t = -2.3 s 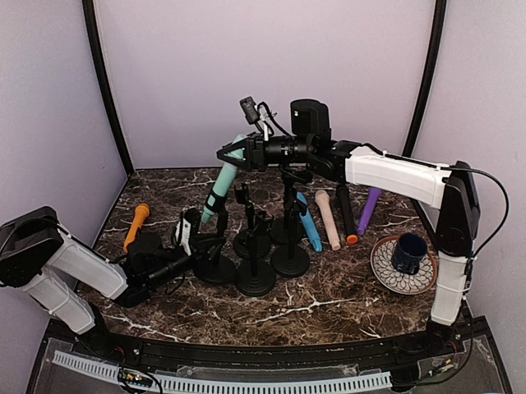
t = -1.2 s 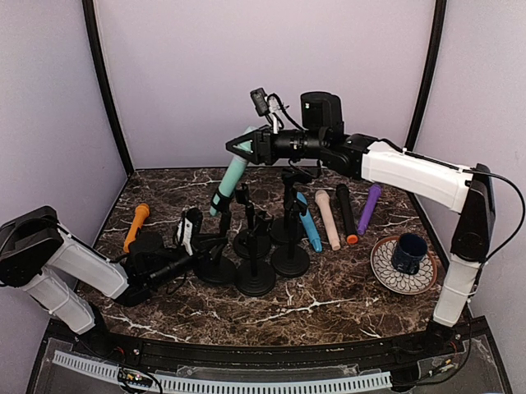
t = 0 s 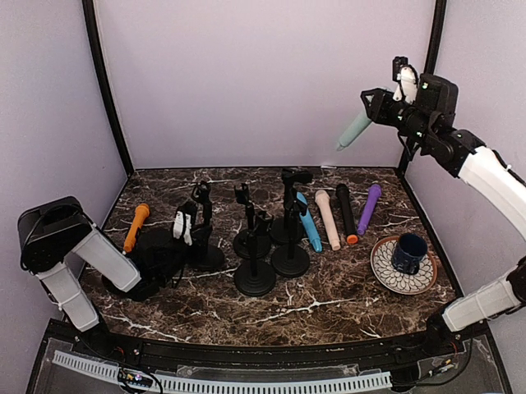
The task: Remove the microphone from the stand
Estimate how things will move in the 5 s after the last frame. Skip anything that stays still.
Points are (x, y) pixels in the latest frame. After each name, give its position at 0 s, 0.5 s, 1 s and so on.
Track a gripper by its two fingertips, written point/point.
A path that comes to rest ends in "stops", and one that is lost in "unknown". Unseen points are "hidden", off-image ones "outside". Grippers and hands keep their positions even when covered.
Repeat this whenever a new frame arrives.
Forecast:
mint green microphone: (361, 121) (370, 169) (385, 185) (390, 198) (388, 211) (383, 221) (381, 225) stops
orange microphone: (136, 227) (136, 227) (136, 227) (136, 227) (136, 227) (136, 227) (136, 227) (136, 227) (136, 227) (134, 227) (132, 211)
left gripper: (211, 232)/(206, 227) (217, 228)/(207, 223) (216, 230)/(201, 222) (204, 221)/(193, 212) (182, 199)/(176, 192) (164, 201)/(161, 195) (153, 213)/(150, 205) (147, 224)/(145, 213) (142, 232)/(141, 219) (137, 234)/(137, 223) (136, 223)/(135, 214)
right gripper: (362, 95)/(372, 93) (371, 140)/(380, 138) (387, 157)/(395, 154) (394, 171)/(402, 168) (395, 186)/(403, 184) (390, 198)/(400, 200) (388, 199)/(399, 208) (392, 190)/(402, 190) (396, 185)/(404, 175) (397, 187)/(406, 175) (398, 178)/(409, 167)

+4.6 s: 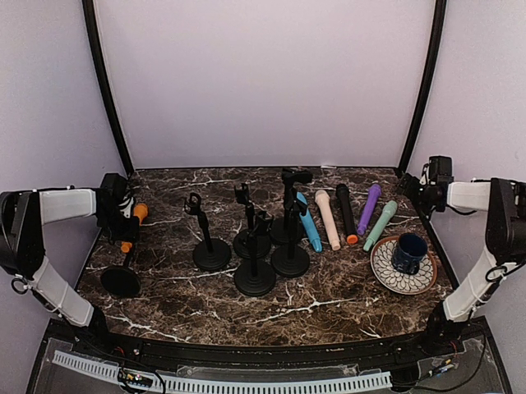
orange microphone: (134, 227) (132, 204) (140, 184) (152, 176) (170, 176) (196, 181) (214, 188) (216, 192) (218, 197) (214, 211) (209, 225)
black microphone stand: (126, 264) (129, 254) (149, 242) (166, 242) (179, 248) (200, 256) (213, 263) (215, 266) (216, 269) (219, 278) (221, 286)
left gripper: (136, 235)/(136, 224) (137, 219)/(136, 211) (148, 208)/(146, 200) (161, 206)/(158, 198) (178, 211)/(173, 203) (202, 219)/(197, 210) (217, 226)/(212, 217) (220, 229)/(215, 220) (221, 233)/(216, 223) (212, 235)/(205, 220) (203, 238)/(195, 217)
right gripper: (398, 187)/(406, 176) (397, 175)/(409, 164) (382, 162)/(392, 154) (355, 143)/(362, 138) (323, 125)/(329, 121) (283, 128)/(287, 121) (243, 144)/(248, 134) (225, 153)/(231, 143) (209, 164)/(215, 153) (198, 185)/(204, 175) (188, 205)/(194, 195)

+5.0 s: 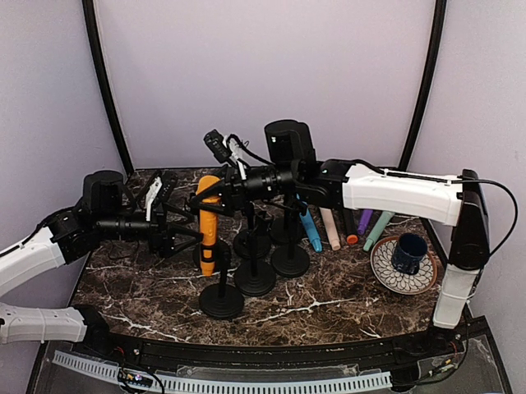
orange microphone: (208, 225) (201, 213) (199, 218) (199, 217) (198, 215) (198, 212) (200, 209) (201, 207) (201, 205) (203, 203) (204, 202)
black microphone stand: (220, 286) (214, 268) (212, 271) (212, 270) (212, 269) (210, 267) (210, 264) (211, 263) stops
left gripper: (203, 238)/(195, 218) (203, 245)/(192, 224) (205, 250)/(196, 230) (206, 247)/(197, 232) (200, 247)/(190, 234) (196, 254)/(185, 240) (206, 262)/(195, 249) (216, 266)/(205, 256) (220, 262)/(209, 255) stops
right gripper: (187, 205)/(194, 195) (184, 194)/(191, 185) (181, 203)/(188, 194) (181, 201)/(188, 192) (180, 199)/(188, 191) (181, 193)/(189, 185) (182, 187)/(190, 181) (182, 185)/(190, 179) (182, 183)/(190, 177) (184, 182)/(192, 176) (186, 180)/(194, 174)

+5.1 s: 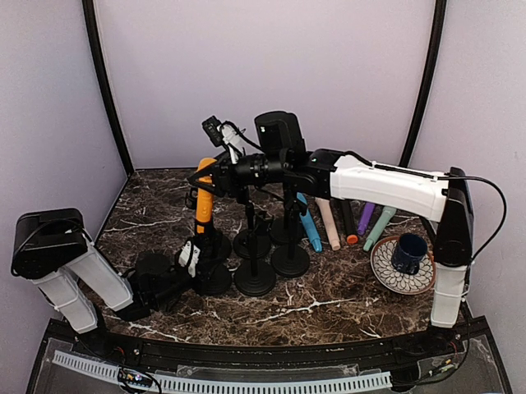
right gripper: (187, 180)/(195, 174) (189, 177)/(197, 172) (190, 176)/(198, 170) (188, 176)/(197, 170) (187, 177)/(195, 172) (192, 176)/(200, 171) (191, 176)/(199, 170) (194, 175)/(202, 169) (201, 173)/(208, 167) (196, 174)/(204, 168) (196, 173)/(204, 167)

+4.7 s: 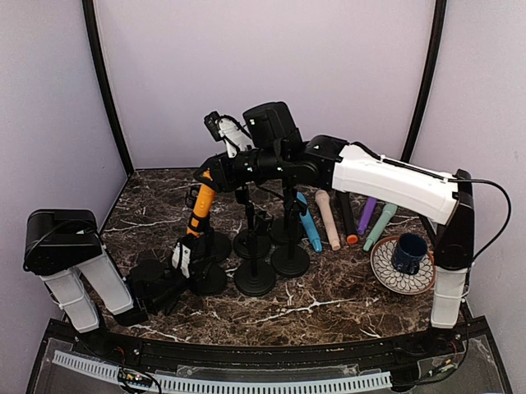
orange microphone: (203, 199) (207, 196) (213, 191) (216, 190) (213, 192) (214, 190) (220, 189) (230, 166) (254, 141) (282, 124) (310, 127)
right gripper: (193, 175)/(201, 169) (198, 171)/(206, 165) (210, 164)/(217, 158) (214, 163)/(221, 158) (206, 165)/(214, 159) (206, 164)/(214, 158) (218, 162)/(225, 156) (229, 136)/(236, 131) (257, 111)/(264, 107) (287, 95)/(295, 92) (315, 99)/(324, 95)

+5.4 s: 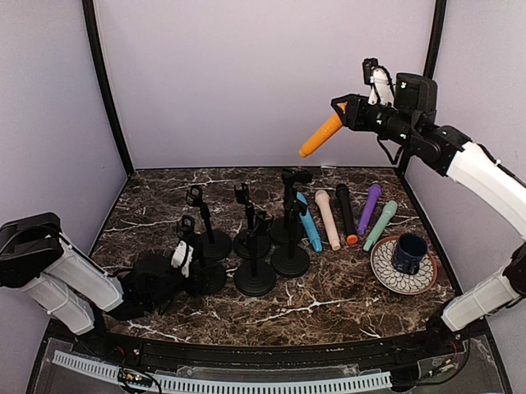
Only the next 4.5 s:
orange microphone: (325, 130) (364, 168) (367, 196) (356, 206) (348, 209) (341, 209) (336, 211) (335, 215) stops
black microphone stand: (201, 259) (191, 261) (191, 261) (198, 264) stops
left gripper: (207, 268)/(199, 260) (198, 273)/(191, 264) (193, 277)/(188, 266) (202, 240)/(204, 229) (191, 219)/(193, 210) (175, 204)/(175, 196) (164, 194)/(163, 188) (164, 195)/(163, 189) (158, 200)/(156, 193) (139, 213)/(137, 203)
right gripper: (331, 102)/(340, 98) (362, 139)/(372, 137) (359, 163)/(370, 161) (346, 175)/(359, 174) (337, 178)/(350, 178) (328, 178)/(342, 178) (323, 176)/(336, 174) (325, 169)/(333, 163) (343, 173)/(348, 163) (393, 196)/(399, 183)

